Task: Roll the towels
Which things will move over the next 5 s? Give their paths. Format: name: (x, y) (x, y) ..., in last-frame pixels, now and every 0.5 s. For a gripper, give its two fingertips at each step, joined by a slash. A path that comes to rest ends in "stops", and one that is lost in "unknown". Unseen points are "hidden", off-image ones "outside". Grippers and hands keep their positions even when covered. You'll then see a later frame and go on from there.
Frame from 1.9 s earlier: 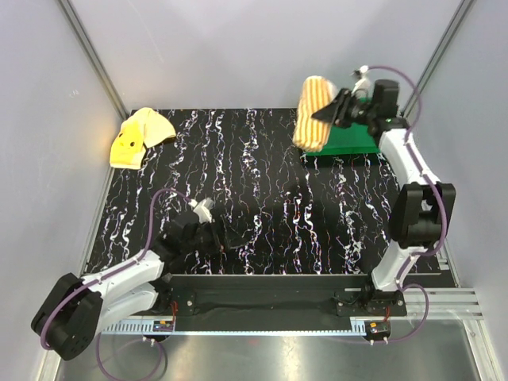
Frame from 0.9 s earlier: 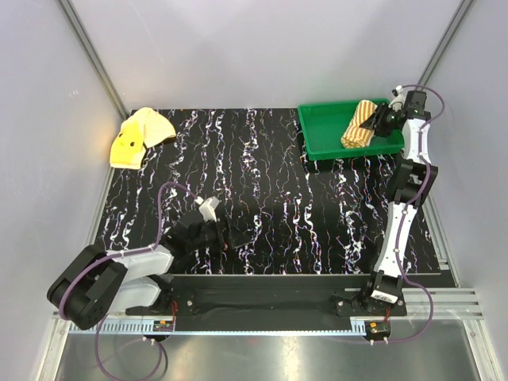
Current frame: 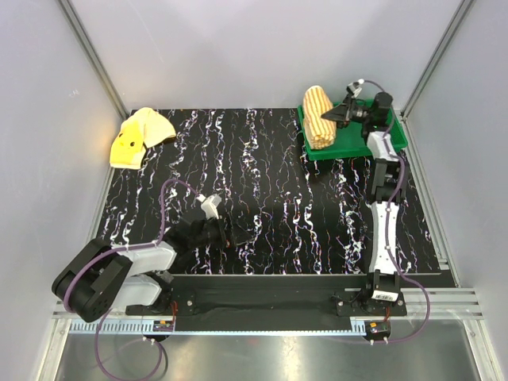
orange striped rolled towel: (319, 117) (323, 123) (325, 124) (326, 126) (328, 127) (328, 127) (321, 128) stops
robot's left gripper: (236, 238)/(251, 237) (236, 238)/(251, 237) (237, 238)/(251, 236) (237, 238)/(251, 236) (237, 238)/(251, 236) (237, 238)/(252, 236) (237, 237)/(252, 236) (237, 237)/(252, 236) (237, 236)/(252, 234) (195, 154)/(215, 143) (140, 168)/(158, 154)
robot's right gripper: (321, 118)/(320, 122) (325, 125)/(325, 129) (321, 127)/(328, 136) (329, 128)/(337, 137) (337, 116)/(344, 126) (337, 118)/(345, 127) (320, 126)/(327, 133) (318, 124)/(327, 133) (323, 102)/(335, 110) (294, 132)/(307, 140) (290, 171)/(305, 180)

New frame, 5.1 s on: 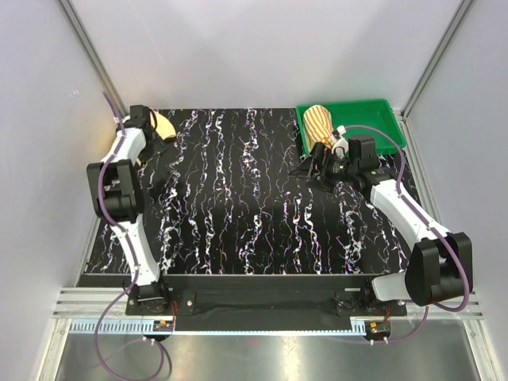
yellow chick towel: (140, 137) (140, 137) (141, 137) (169, 164) (242, 216) (244, 217) (244, 216) (244, 216) (244, 216) (244, 217) (246, 212)
robot's left gripper: (139, 168)/(158, 156) (134, 163)/(152, 155) (137, 164)/(137, 164) (187, 143)/(187, 143) (226, 195)/(253, 197) (181, 171)/(206, 164) (180, 168)/(201, 161) (185, 171)/(197, 166) (191, 173)/(193, 172) (193, 173)/(193, 173) (196, 176)/(196, 176)
robot's right gripper: (290, 175)/(305, 184) (289, 183)/(304, 193) (288, 185)/(303, 195) (298, 184)/(316, 192) (312, 203)/(333, 211) (298, 207)/(317, 217) (294, 210)/(315, 218) (294, 209)/(315, 218) (294, 210)/(315, 219) (291, 212)/(309, 221) (297, 212)/(301, 214)

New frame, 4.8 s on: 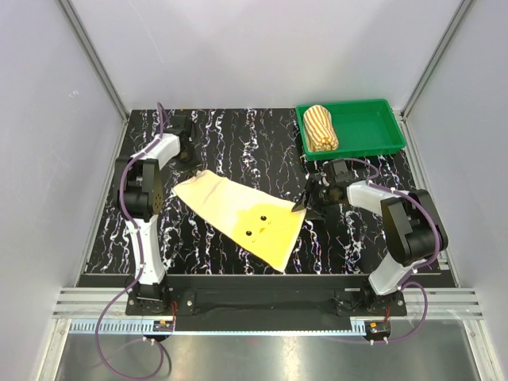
yellow chick towel: (245, 217) (247, 205) (250, 193) (249, 202) (257, 214) (261, 207) stops
robot's left gripper: (195, 175)/(195, 175) (198, 177)/(198, 177) (187, 167)/(187, 167) (168, 167)/(168, 167) (191, 184)/(191, 184) (202, 177)/(205, 176) (178, 189)/(201, 179) (178, 235)/(196, 223) (190, 239)/(206, 226) (193, 235)/(206, 224) (197, 233)/(197, 232)
robot's right gripper: (293, 210)/(305, 217) (294, 211)/(294, 211) (307, 191)/(307, 191) (335, 192)/(335, 192) (320, 194)/(320, 194) (318, 179)/(319, 179) (318, 180)/(340, 188) (324, 219)/(342, 229) (320, 230)/(331, 237) (324, 232)/(325, 233) (324, 231)/(325, 231)

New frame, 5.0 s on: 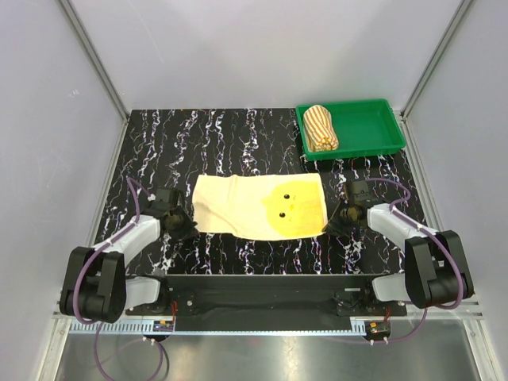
yellow chick towel: (260, 206) (260, 207) (260, 207) (260, 208) (259, 209) (260, 203) (261, 198) (261, 191) (261, 187) stops
robot's left gripper: (197, 232)/(197, 232) (180, 237)/(198, 223) (190, 229)/(196, 225) (193, 232)/(193, 232) (189, 239)/(189, 239) (189, 212)/(189, 212) (193, 195)/(193, 195) (194, 188)/(194, 188) (192, 183)/(196, 180) (176, 175)/(194, 161) (188, 212)/(209, 201)
robot's right gripper: (324, 230)/(325, 231) (324, 230)/(325, 231) (324, 231)/(325, 232) (324, 232)/(325, 233) (327, 231)/(328, 232) (327, 204)/(328, 205) (324, 185)/(325, 185) (323, 175)/(324, 176) (317, 169)/(332, 178) (323, 178)/(340, 190) (316, 189)/(328, 200)

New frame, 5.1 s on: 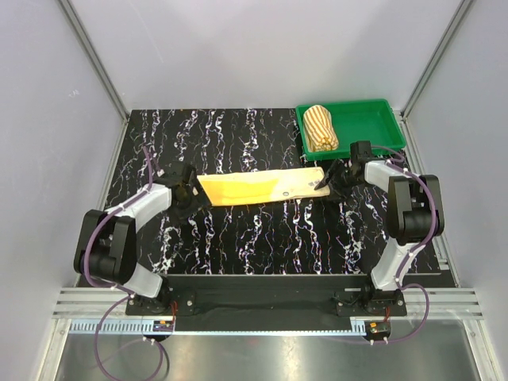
yellow chick towel: (260, 187) (260, 186) (261, 187) (268, 195) (273, 199) (274, 199) (275, 199) (275, 200) (269, 200) (255, 198) (245, 199)
robot's left gripper: (186, 222)/(208, 209) (185, 216)/(205, 202) (185, 207)/(202, 196) (191, 210)/(209, 201) (258, 204)/(278, 200) (277, 213)/(282, 213) (279, 216)/(281, 216) (283, 217)/(285, 217) (267, 214)/(270, 213) (215, 209)/(221, 206) (193, 227)/(200, 224)
robot's right gripper: (316, 189)/(328, 199) (318, 189)/(325, 195) (324, 200)/(325, 201) (336, 204)/(337, 204) (338, 209)/(339, 210) (339, 208)/(340, 209) (339, 208)/(340, 209) (335, 206)/(336, 206) (310, 183)/(310, 184) (252, 178)/(253, 178) (220, 194)/(225, 192)

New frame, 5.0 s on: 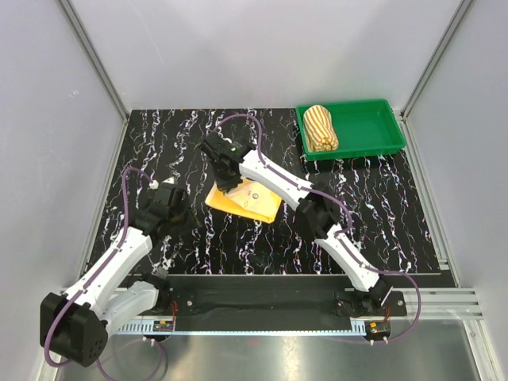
robot's left gripper: (193, 227)/(200, 224) (193, 228)/(200, 225) (201, 192)/(214, 186) (215, 186)/(228, 182) (221, 200)/(226, 199) (224, 188)/(224, 188) (217, 189)/(221, 188) (189, 207)/(212, 197) (195, 181)/(212, 174) (217, 182)/(225, 180) (221, 181)/(221, 181)
robot's right gripper: (225, 192)/(226, 192) (215, 203)/(239, 197) (260, 182)/(287, 183) (265, 208)/(286, 215) (263, 210)/(282, 217) (262, 211)/(281, 217) (260, 210)/(278, 216) (261, 211)/(278, 217) (263, 215)/(270, 218) (263, 216)/(267, 218) (262, 217)/(264, 218)

